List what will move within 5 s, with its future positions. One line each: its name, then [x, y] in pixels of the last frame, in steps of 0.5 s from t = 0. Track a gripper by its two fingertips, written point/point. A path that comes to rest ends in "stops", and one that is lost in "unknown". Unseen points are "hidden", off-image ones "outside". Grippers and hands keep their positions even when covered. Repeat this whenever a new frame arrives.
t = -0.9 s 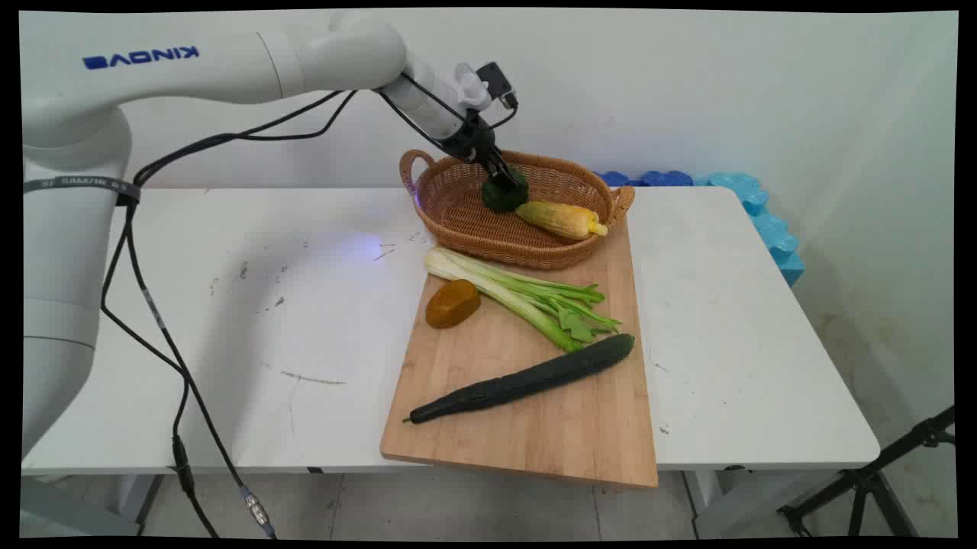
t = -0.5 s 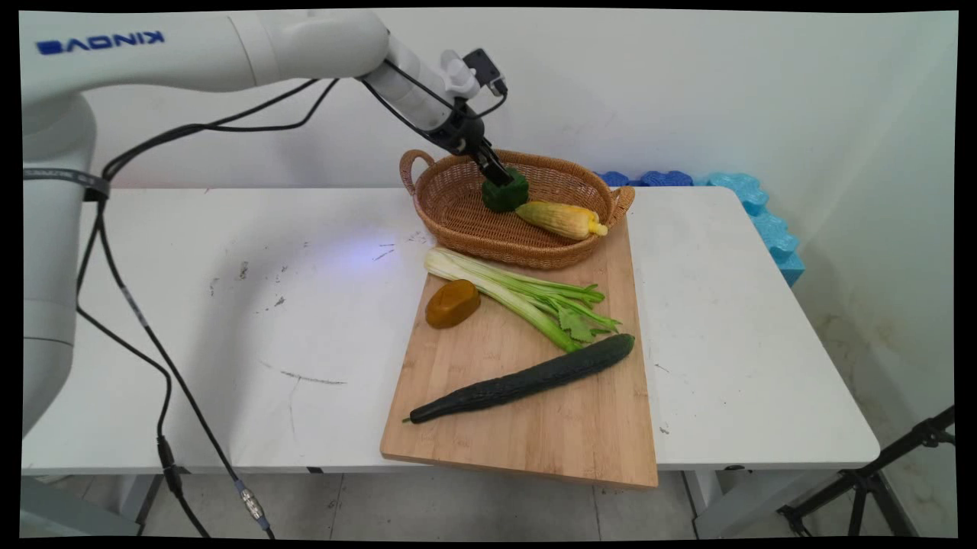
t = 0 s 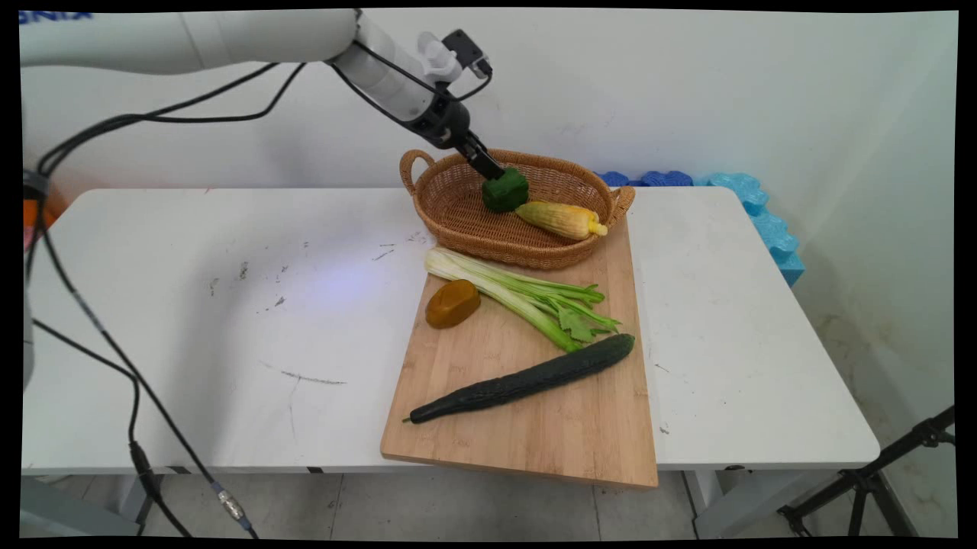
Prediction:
brown kiwi: [452, 303] [452, 303] [452, 303] [452, 303] [452, 303] [452, 303] [447, 297] [447, 294] [450, 273] [460, 232] [476, 186]
black robot gripper: [496, 180]/[504, 169] [485, 190]/[492, 179] [474, 224]/[482, 212] [463, 260]/[472, 246] [452, 296]/[463, 281] [452, 310]/[462, 294] [449, 309]/[459, 293] [450, 305]/[458, 290] [453, 283]/[461, 270] [465, 241]/[472, 228] [480, 195]/[488, 183]

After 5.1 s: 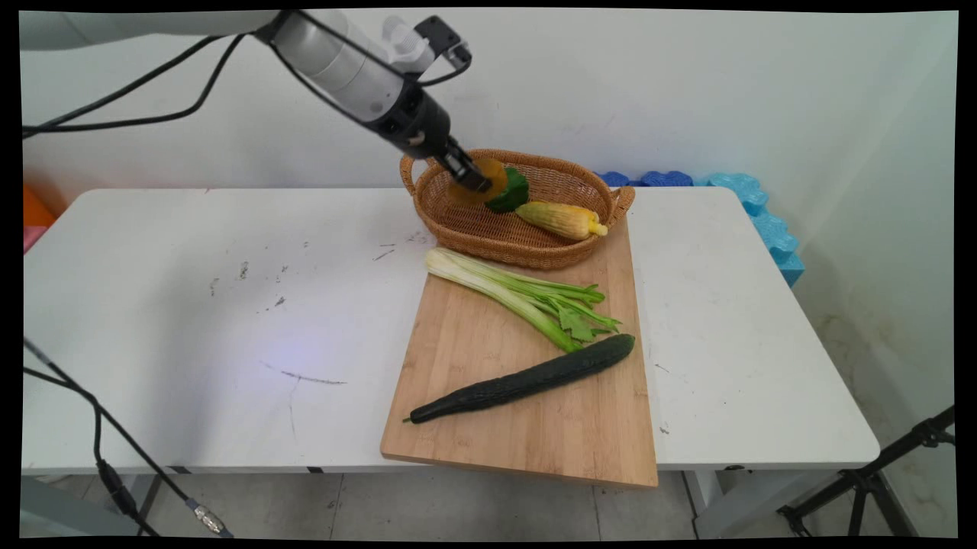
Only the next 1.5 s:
brown kiwi: [478, 180] [502, 163] [532, 164] [549, 183]
black robot gripper: [482, 189]/[490, 177] [507, 170]/[513, 158] [536, 172]/[541, 161] [556, 182]/[560, 172]

